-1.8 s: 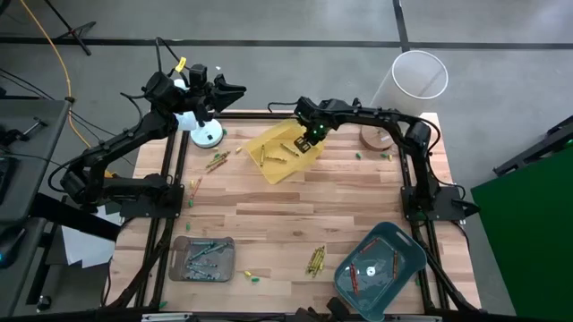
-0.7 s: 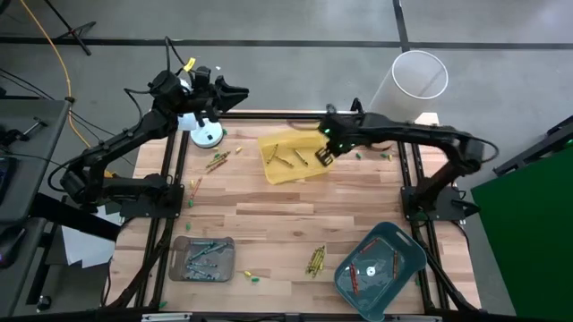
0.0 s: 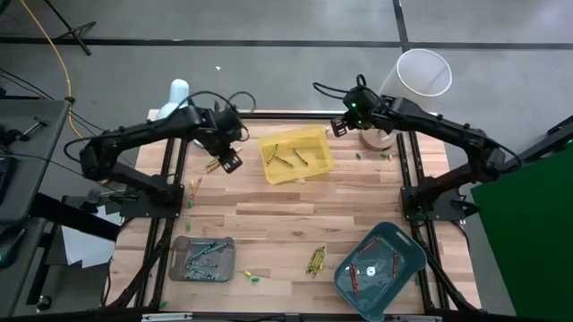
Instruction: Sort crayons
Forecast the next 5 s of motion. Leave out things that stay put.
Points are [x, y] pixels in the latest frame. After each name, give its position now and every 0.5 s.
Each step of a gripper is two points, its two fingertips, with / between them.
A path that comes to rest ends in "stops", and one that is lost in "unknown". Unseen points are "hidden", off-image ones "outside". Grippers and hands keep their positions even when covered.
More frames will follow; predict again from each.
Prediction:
red crayon: [217, 163] [217, 163] [217, 163] [217, 164] [217, 165] [246, 165] [269, 118] [282, 117] [286, 126] [286, 126] [309, 111]
robot's left gripper: [227, 154]/[231, 159] [232, 164]/[235, 170] [221, 162]/[225, 167] [216, 166]/[220, 170] [220, 174]/[222, 176] [243, 167]/[243, 167] [269, 120]/[269, 120] [283, 118]/[283, 118] [287, 127]/[287, 127] [286, 126]/[286, 126] [265, 110]/[266, 114]
robot's right gripper: [346, 118]/[346, 118] [343, 120]/[343, 120] [342, 119]/[342, 119] [342, 119]/[342, 119] [342, 119]/[342, 119] [338, 122]/[338, 122] [303, 112]/[303, 112] [285, 116]/[286, 111] [280, 122]/[281, 116] [281, 120]/[281, 119] [304, 104]/[305, 104]

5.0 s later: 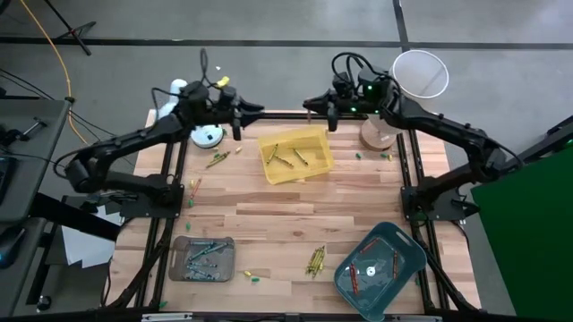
red crayon: [309, 111] [328, 171] [347, 231] [361, 274] [363, 282] stops
robot's left gripper: [265, 110]/[266, 114] [256, 99]/[258, 105] [254, 95]/[257, 102] [254, 96]/[257, 103] [254, 97]/[257, 103] [253, 95]/[256, 102] [253, 95]/[256, 102] [257, 100]/[258, 105] [263, 110]/[263, 116] [269, 118]/[270, 127] [265, 127]/[267, 135]
robot's right gripper: [304, 104]/[305, 104] [312, 161]/[312, 161] [373, 266]/[373, 266] [381, 268]/[381, 267] [379, 266]/[381, 265] [379, 288]/[387, 285] [348, 203]/[350, 207] [306, 144]/[306, 141] [282, 135]/[284, 128] [284, 129]/[286, 121] [286, 129]/[288, 121]

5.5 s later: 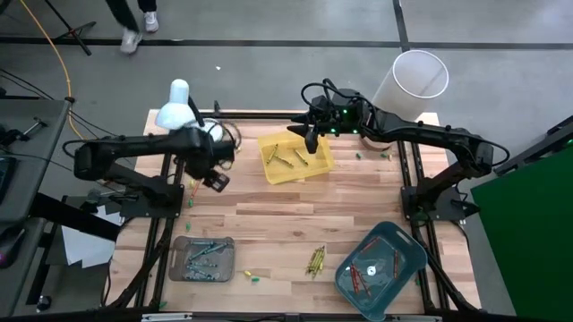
orange-red crayon: [196, 188] [196, 188] [196, 188] [196, 188] [224, 179] [252, 141] [270, 116] [275, 119] [280, 119] [285, 116] hidden
robot's left gripper: [201, 178]/[208, 183] [194, 190]/[201, 193] [194, 183]/[200, 185] [196, 187]/[201, 190] [219, 182]/[219, 182] [265, 111]/[265, 111] [269, 113]/[269, 113] [279, 120]/[279, 120] [280, 120]/[280, 120] [279, 117]/[279, 118] [258, 102]/[259, 108]
robot's right gripper: [289, 127]/[292, 120] [290, 124]/[293, 117] [290, 125]/[293, 118] [291, 126]/[294, 120] [292, 129]/[295, 123] [290, 134]/[290, 127] [285, 129]/[286, 121] [279, 130]/[280, 123] [277, 133]/[277, 129] [278, 129]/[278, 128] [308, 132]/[308, 132]

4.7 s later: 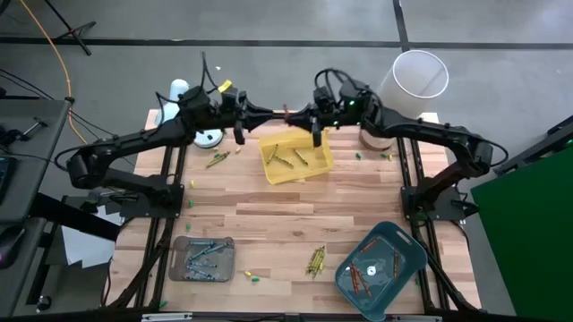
orange-red crayon: [286, 115] hidden hidden hidden [377, 266] stops
robot's left gripper: [274, 113]/[274, 116] [255, 95]/[257, 102] [257, 97]/[260, 103] [258, 98]/[260, 103] [258, 98]/[260, 103] [258, 98]/[260, 103] [258, 98]/[260, 103] [259, 105]/[260, 110] [262, 134]/[263, 140] [218, 167]/[223, 172] [215, 160]/[220, 165]
robot's right gripper: [285, 119]/[285, 119] [323, 174]/[323, 174] [385, 277]/[385, 276] [383, 278]/[383, 278] [378, 266]/[379, 266] [385, 284]/[394, 280] [347, 188]/[349, 191] [299, 151]/[301, 146] [295, 158]/[296, 151] [294, 138]/[298, 134] [295, 133]/[299, 130]

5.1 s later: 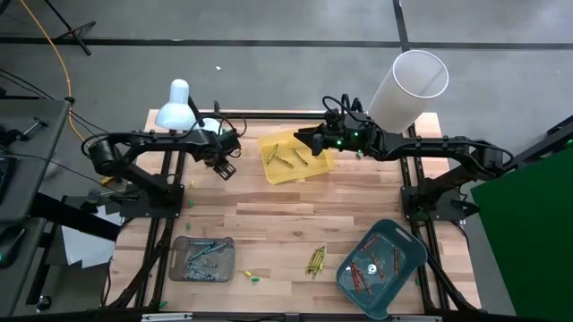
yellow crayon: hidden hidden hidden [253, 131] [265, 133] [283, 143] [285, 144] [293, 142] [301, 141] [298, 146] [310, 156]
robot's left gripper: [214, 159]/[219, 165] [216, 166]/[221, 171] [220, 177]/[221, 178] [251, 160]/[251, 160] [266, 134]/[266, 134] [285, 145]/[285, 145] [285, 147]/[285, 147] [285, 147]/[285, 147] [279, 144]/[279, 147] [254, 127]/[254, 134] [250, 123]/[251, 129]
robot's right gripper: [294, 134]/[298, 131] [294, 145]/[298, 140] [294, 149]/[297, 144] [296, 147]/[297, 141] [295, 144]/[295, 136] [293, 144]/[294, 136] [278, 148]/[279, 140] [278, 145]/[278, 141] [294, 131]/[294, 131] [288, 143]/[288, 143] [309, 150]/[309, 150]

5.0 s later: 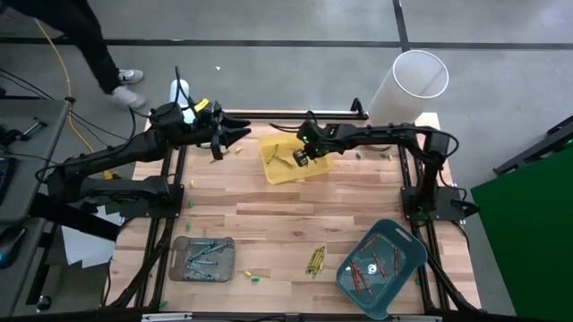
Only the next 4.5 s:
yellow crayon: [219, 157] [219, 157] [219, 157] [219, 157] [219, 157] [219, 157] [219, 157] [219, 157] [224, 167] [248, 160]
robot's left gripper: [250, 123]/[251, 129] [251, 124]/[252, 130] [252, 124]/[252, 130] [252, 125]/[252, 131] [250, 149]/[254, 153] [224, 153]/[229, 158] [227, 147]/[231, 152] [225, 154]/[229, 159] [227, 164]/[228, 164] [253, 150]/[253, 150]
robot's right gripper: [308, 150]/[309, 150] [311, 149]/[312, 149] [300, 147]/[309, 140] [298, 149]/[303, 138] [298, 148]/[302, 136] [299, 145]/[304, 133] [298, 149]/[303, 138] [298, 150]/[303, 138] [299, 148]/[305, 137] [306, 164]/[310, 152]

